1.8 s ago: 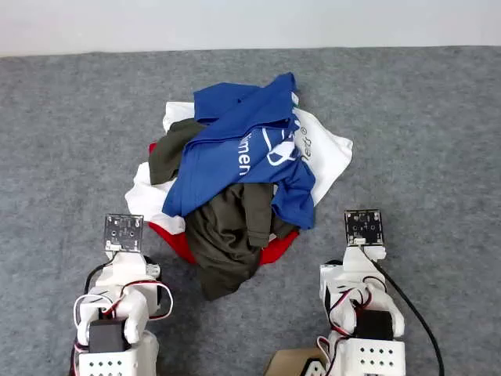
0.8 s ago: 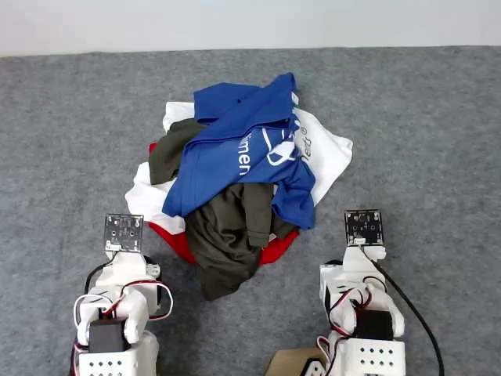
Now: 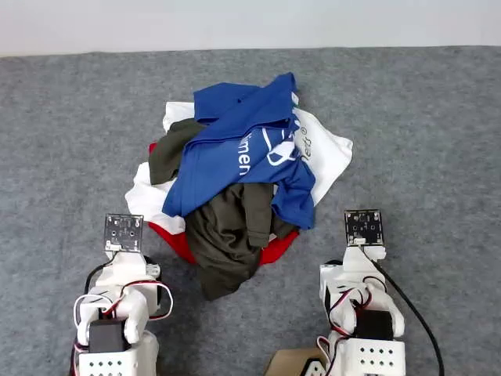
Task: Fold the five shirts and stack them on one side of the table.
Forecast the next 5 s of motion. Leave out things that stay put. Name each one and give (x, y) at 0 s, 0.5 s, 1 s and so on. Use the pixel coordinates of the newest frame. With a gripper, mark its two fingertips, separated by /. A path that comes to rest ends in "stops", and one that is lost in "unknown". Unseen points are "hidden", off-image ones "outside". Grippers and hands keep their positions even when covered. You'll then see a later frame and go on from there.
blue shirt: (245, 150) (245, 150) (245, 150) (245, 150) (245, 150) (245, 150) (245, 150) (246, 150) (248, 150) (223, 136) (93, 159)
dark olive shirt: (219, 205) (219, 205) (219, 205) (219, 205) (219, 205) (219, 205) (219, 205) (219, 205) (218, 203) (200, 207) (81, 237)
left gripper: (135, 255)/(128, 255) (135, 255)/(128, 255) (135, 255)/(128, 255) (137, 248)/(129, 246) (139, 240)/(130, 237) (171, 186)/(146, 182) (214, 175)/(184, 161) (250, 176)/(222, 154) (240, 176)/(233, 170) (185, 132)/(177, 128) outside

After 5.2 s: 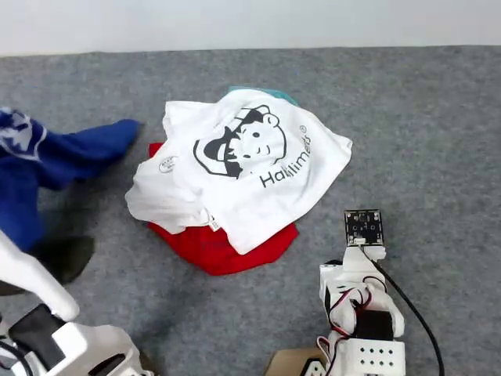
blue shirt: (41, 168) (45, 190) (52, 188) (52, 188) (52, 188) (52, 188) (52, 187) (53, 184) stops
dark olive shirt: (33, 249) (28, 269) (31, 272) stops
white shirt: (236, 167) (236, 167) (236, 167) (236, 168) (236, 167) (207, 159) (142, 164) (82, 191) (22, 218) (22, 222) (22, 227)
red shirt: (219, 211) (219, 211) (219, 211) (219, 211) (219, 211) (172, 200) (106, 186) hidden hidden hidden hidden
teal shirt: (243, 153) (243, 153) (243, 153) (243, 153) (243, 153) (232, 155) (211, 160) (198, 166) (186, 172) stops
left gripper: outside outside (157, 169)/(110, 153) (207, 215)/(173, 191) (225, 233)/(211, 217) (157, 191)/(150, 187) (80, 145)/(72, 143) outside outside outside (61, 197)/(43, 200)

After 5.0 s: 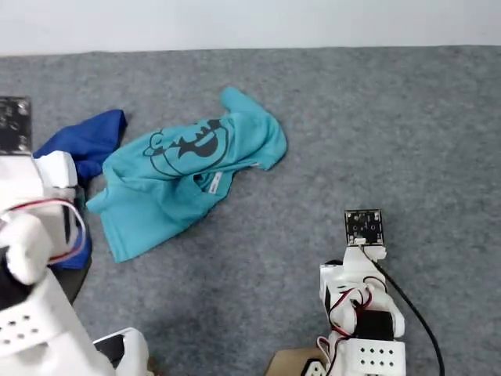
teal shirt: (186, 172) (186, 172) (186, 172) (186, 172) (186, 172) (186, 172) (202, 169) (218, 167) stops
left gripper: (61, 197)/(43, 200) (42, 210)/(27, 215) (26, 220)/(14, 228) (25, 224)/(13, 232) (26, 225)/(14, 233) (27, 226)/(14, 233) (27, 226)/(14, 233) (27, 226)/(14, 233) (30, 227)/(17, 235) (41, 235)/(28, 241) (41, 235)/(28, 241)
right gripper: (348, 257)/(355, 257) (319, 240)/(326, 239) (283, 225)/(291, 221) (225, 219)/(234, 210) (186, 226)/(200, 211) (186, 221)/(193, 213) (229, 211)/(234, 206) (258, 203)/(264, 199) (236, 207)/(253, 196) (216, 254)/(233, 235) (211, 268)/(229, 248)

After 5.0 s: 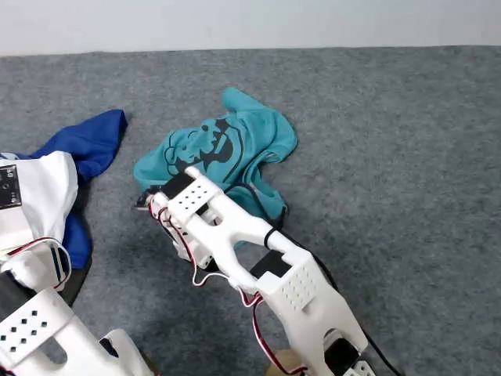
teal shirt: (221, 166) (219, 167) (227, 166) (241, 164) (253, 167) (264, 178) (268, 182) (270, 181) (283, 161) (257, 161) (266, 187)
left gripper: (41, 235)/(28, 241) (41, 235)/(28, 241) (46, 234)/(32, 240) (54, 232)/(38, 237) (90, 231)/(72, 231) (167, 230)/(146, 220) (204, 226)/(186, 214) (205, 219)/(195, 212) (194, 164)/(188, 161) (142, 123)/(134, 122) (152, 197)/(145, 192)
right gripper: (211, 268)/(229, 248) (218, 254)/(227, 245) (249, 232)/(256, 227) (297, 205)/(303, 200) (332, 193)/(338, 189) (348, 204)/(353, 200) (354, 208)/(359, 204) (366, 206)/(372, 202) (398, 182)/(405, 179) (419, 158)/(426, 155) (411, 158)/(418, 156)

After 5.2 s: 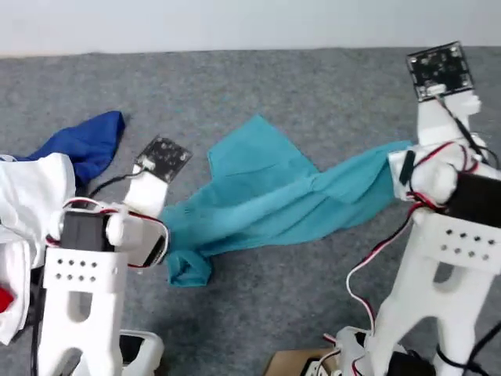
teal shirt: (272, 200) (270, 206) (270, 207) (270, 207) (269, 208) (269, 208) (269, 208) (269, 208) (269, 206) (260, 194) (246, 168)
left gripper: (163, 239)/(157, 232) (187, 264)/(157, 248) (230, 281)/(205, 261) (234, 278)/(215, 262) (223, 271)/(213, 263) (236, 283)/(222, 270) (249, 295)/(230, 277) (242, 291)/(231, 281) (233, 271)/(227, 266) (195, 209)/(189, 204) (118, 137)/(117, 135)
right gripper: (406, 161)/(412, 158) (390, 164)/(396, 162) (388, 166)/(395, 164) (388, 166)/(395, 164) (388, 166)/(395, 164) (388, 167)/(395, 164) (388, 168)/(395, 165) (388, 168)/(395, 165) (388, 168)/(395, 165) (397, 153)/(404, 151) (425, 129)/(434, 126)

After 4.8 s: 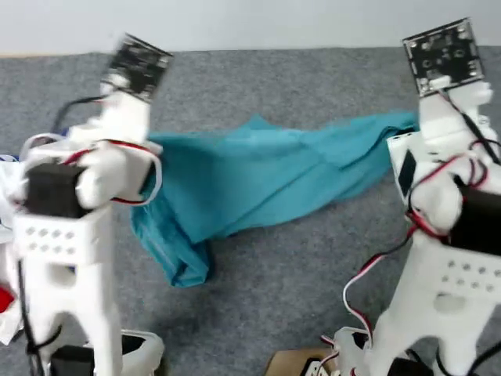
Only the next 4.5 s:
teal shirt: (249, 180) (241, 150) (252, 179) (265, 233) (277, 231) (271, 195) (268, 178) (268, 168) (270, 207) (268, 215)
left gripper: (150, 154)/(142, 149) (70, 111)/(80, 114) (15, 118)/(31, 136) (25, 178)/(42, 197) (67, 169)/(82, 184) (134, 127)/(141, 132) (150, 96)/(152, 98) (160, 86)/(155, 84) (169, 160)/(162, 157) (168, 201)/(158, 197)
right gripper: (409, 132)/(417, 129) (449, 125)/(459, 121) (488, 162)/(499, 154) (489, 217)/(499, 211) (465, 195)/(481, 186) (401, 98)/(409, 95) (380, 70)/(388, 67) (373, 72)/(380, 69) (366, 158)/(373, 155) (344, 210)/(352, 208)

